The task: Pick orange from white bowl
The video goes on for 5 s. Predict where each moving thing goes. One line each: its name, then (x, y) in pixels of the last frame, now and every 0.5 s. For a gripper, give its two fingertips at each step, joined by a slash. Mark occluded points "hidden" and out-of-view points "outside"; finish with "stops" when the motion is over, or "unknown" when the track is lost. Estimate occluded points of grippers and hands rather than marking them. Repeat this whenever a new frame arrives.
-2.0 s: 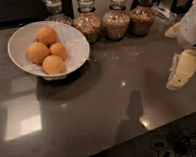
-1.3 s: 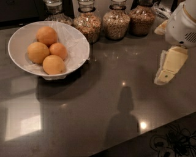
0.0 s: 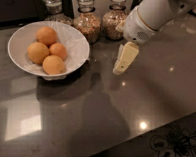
robot gripper: (116, 72)/(116, 29) (105, 72)/(107, 31) (93, 73)/(98, 33) (79, 74)/(85, 34) (71, 75)/(79, 35) (67, 74)/(75, 35) (58, 71)/(69, 34) (55, 66)/(65, 35) (54, 66)/(64, 36) (52, 67)/(63, 38) (50, 67)/(62, 40)

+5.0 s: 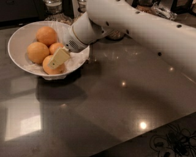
robot gripper: (50, 67)/(62, 40) (49, 70)/(60, 44) (46, 72)/(58, 48) (45, 73)/(57, 51) (46, 72)/(55, 54) (47, 70)/(54, 56) (47, 70)/(54, 57) (48, 65)/(54, 56) (51, 56)/(54, 52) (49, 59)/(54, 51) (45, 67)/(54, 51)

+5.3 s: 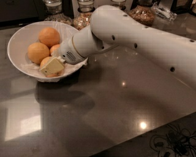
robot gripper: (42, 72)/(54, 51) (37, 81)/(54, 47) (34, 83)/(53, 47) (35, 78)/(52, 47) (36, 73)/(50, 48) (37, 72)/(50, 49) (39, 69)/(50, 52) (40, 68)/(51, 51) (41, 67)/(52, 50) (45, 68)/(56, 51) (48, 70)/(58, 53)

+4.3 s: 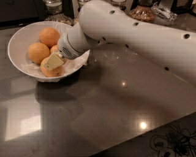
robot gripper: (44, 67)/(55, 50) (47, 69)/(57, 53) (46, 71)/(57, 54) (43, 72)/(55, 54) (41, 73)/(52, 55) (42, 73)/(53, 54) (42, 73)/(54, 54) (43, 73)/(55, 54) (44, 74)/(56, 55) (45, 73)/(56, 56) (46, 73)/(56, 57)

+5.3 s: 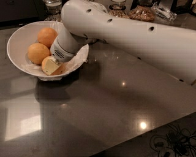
large orange: (53, 66) (54, 65) (57, 61) (62, 58) (68, 57) (71, 58) (71, 58) (69, 60) (61, 64) stops
yellowish orange: (39, 54) (40, 56) (44, 60) (46, 61) stops
deep-colored orange: (48, 37) (48, 39) (49, 43) stops
small orange: (58, 53) (60, 54) (65, 56) (67, 56) (67, 55) (66, 54) (66, 54) (66, 54) (67, 55) stops
robot gripper: (47, 73)/(56, 57) (47, 71)/(57, 56) (48, 63)/(59, 50) (55, 58)/(65, 48) (63, 52)/(69, 46) (68, 47)/(72, 44) (68, 47)/(72, 44) (65, 52)/(73, 42) (59, 59)/(75, 33) (58, 58)/(73, 33) (56, 57)/(71, 32)

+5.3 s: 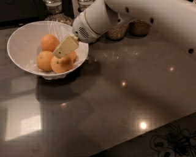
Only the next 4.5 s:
robot gripper: (55, 56)/(70, 32) (55, 60)/(68, 36) (55, 63)/(66, 42) (55, 66)/(66, 44) (55, 68)/(66, 47) (55, 68)/(65, 47) (55, 68)/(66, 47) (55, 68)/(66, 46) (54, 70)/(66, 46) (56, 70)/(68, 48)

